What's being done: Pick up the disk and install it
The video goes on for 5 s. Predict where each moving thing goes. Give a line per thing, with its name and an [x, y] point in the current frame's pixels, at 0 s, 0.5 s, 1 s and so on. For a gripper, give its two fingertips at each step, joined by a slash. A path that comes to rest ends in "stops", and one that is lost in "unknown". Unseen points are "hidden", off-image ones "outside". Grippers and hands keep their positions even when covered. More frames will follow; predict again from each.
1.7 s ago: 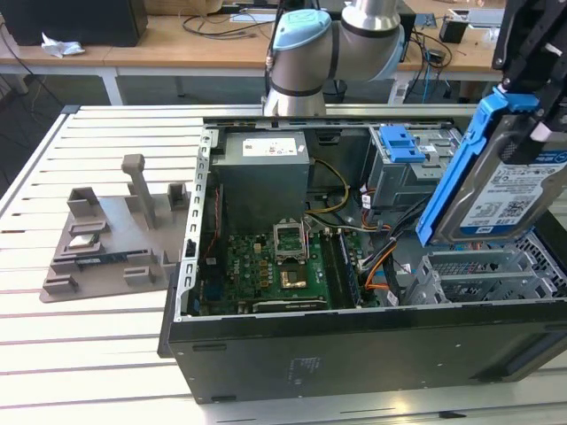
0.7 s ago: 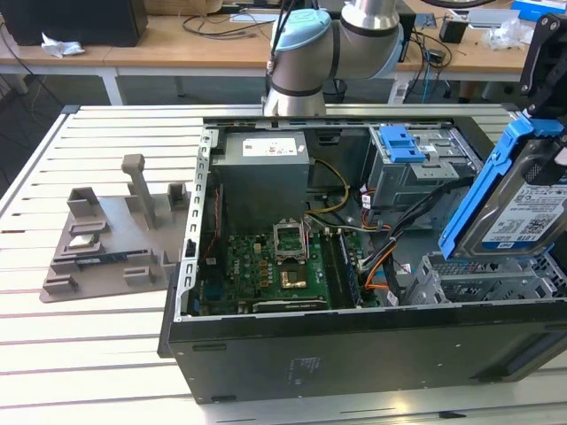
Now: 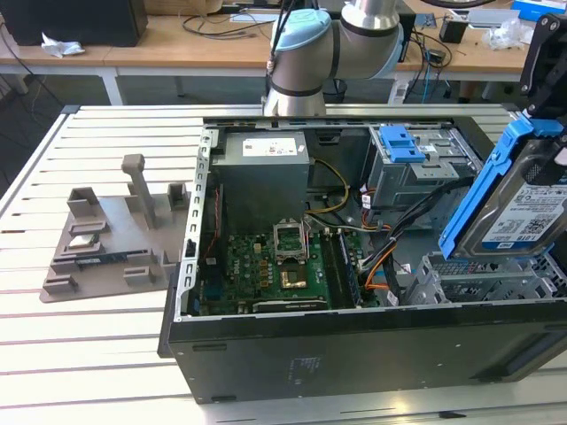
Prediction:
hard disk in blue caddy: [516, 191] [513, 197] [509, 203] [507, 207] [504, 211] [501, 215] [499, 219] [494, 226] [490, 235] [484, 247] [479, 259]
black two-finger gripper: [531, 169]/[539, 182] [525, 175]/[533, 188] [520, 180]/[527, 194] [515, 184]/[522, 197] [510, 187]/[517, 201] [507, 191]/[513, 204] [504, 195]/[510, 208] [499, 203]/[505, 216] [494, 209]/[500, 221] [491, 213]/[496, 223] [487, 217]/[492, 225]

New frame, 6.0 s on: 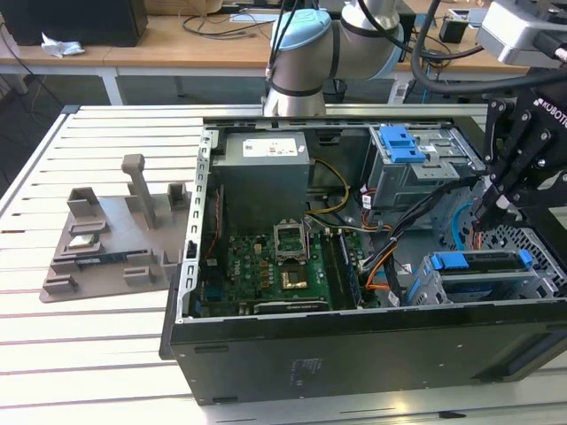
black two-finger gripper: [481, 226]/[484, 229] [491, 224]/[494, 228] [501, 223]/[504, 227] [511, 222]/[513, 225] [515, 221]/[517, 225] [515, 221]/[517, 225] [515, 221]/[517, 225] [513, 216]/[522, 229] [508, 203]/[535, 238] [510, 199]/[536, 235] [511, 197]/[536, 232]

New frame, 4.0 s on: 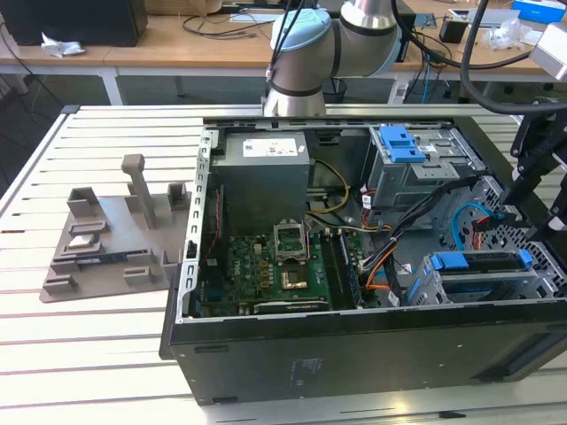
black two-finger gripper: [508, 203]/[535, 238] [510, 199]/[536, 235] [511, 197]/[536, 232] [512, 194]/[536, 229] [513, 192]/[535, 226] [514, 190]/[535, 223] [513, 186]/[535, 218] [511, 181]/[533, 211] stops

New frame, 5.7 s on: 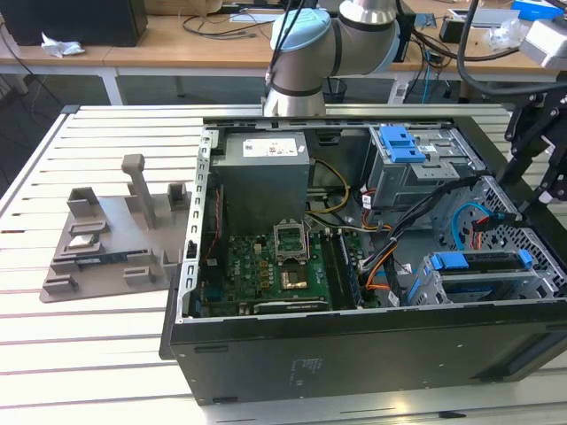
black power connector with red and orange wires: [494, 220] [494, 220] [494, 220] [494, 220] [494, 220] [494, 221] [493, 221] [493, 221] [497, 231] [499, 240] [497, 244]
black two-finger gripper: [504, 182]/[525, 212] [502, 189]/[524, 219] [501, 195]/[522, 226] [499, 202]/[521, 233] [501, 206]/[518, 230] [504, 216]/[511, 225] [505, 219]/[509, 224] [505, 219]/[509, 224] [506, 232]/[510, 237] [505, 243]/[509, 249] [502, 248]/[506, 253]

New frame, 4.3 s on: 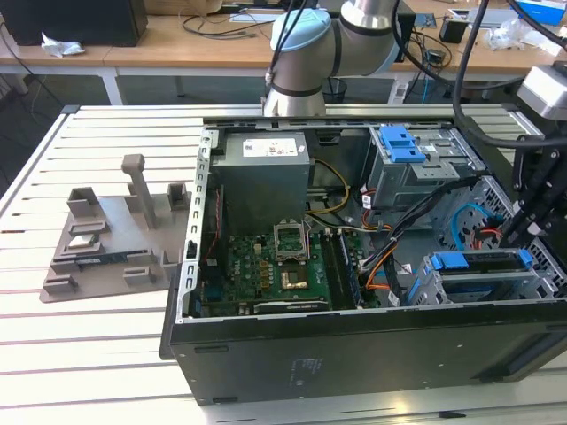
black two-finger gripper: [507, 242]/[510, 247] [503, 246]/[507, 251] [501, 249]/[504, 254] [500, 250]/[503, 255] stops

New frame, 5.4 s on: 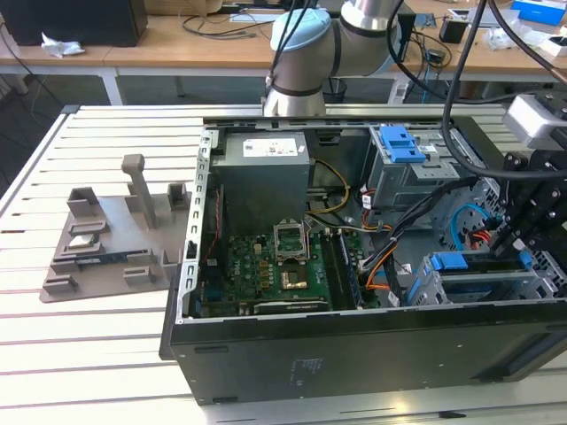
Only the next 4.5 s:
black two-finger gripper: [496, 253]/[500, 259] [505, 244]/[509, 248] [511, 233]/[515, 238] [516, 222]/[519, 227] [521, 214]/[525, 219] [527, 206]/[530, 211] [537, 195]/[541, 200] [547, 182]/[550, 186] stops

